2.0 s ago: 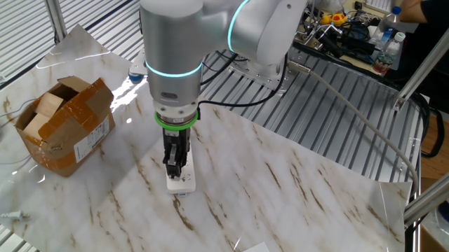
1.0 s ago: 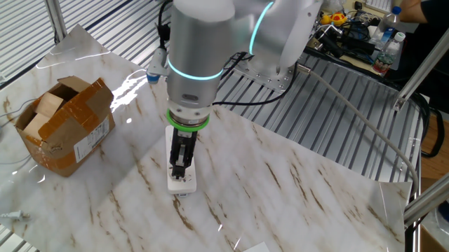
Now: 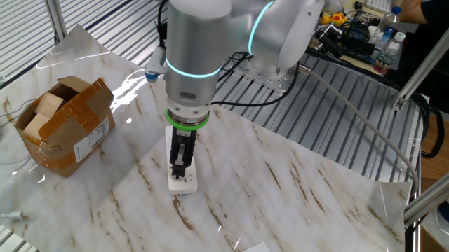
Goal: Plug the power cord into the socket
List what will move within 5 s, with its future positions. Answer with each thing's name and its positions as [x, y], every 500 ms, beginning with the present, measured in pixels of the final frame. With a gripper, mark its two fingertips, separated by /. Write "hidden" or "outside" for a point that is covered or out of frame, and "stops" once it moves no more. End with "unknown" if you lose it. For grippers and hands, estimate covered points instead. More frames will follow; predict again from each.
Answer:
small white plug: [179, 175] [180, 176] [181, 176] [180, 177] [180, 177] [178, 181] [175, 182] [175, 184] [175, 184] [176, 182] [177, 181]
gripper: [178, 177]/[181, 165] [179, 178]/[182, 166] [181, 178]/[184, 165] [181, 179]/[184, 167] [181, 179]/[185, 167] [180, 183]/[186, 160] stops

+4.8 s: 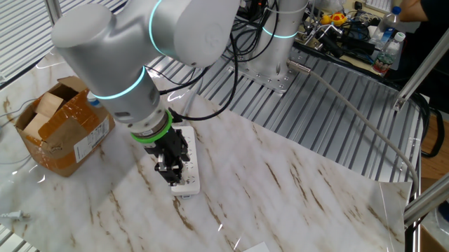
small white plug: [177, 181] [177, 181] [177, 181] [177, 181] [177, 180] [179, 178] [182, 174] stops
gripper: [183, 182]/[188, 160] [183, 181]/[188, 161] [184, 181]/[187, 161] [183, 181]/[187, 161] [183, 181]/[186, 162] [185, 178]/[188, 164] stops

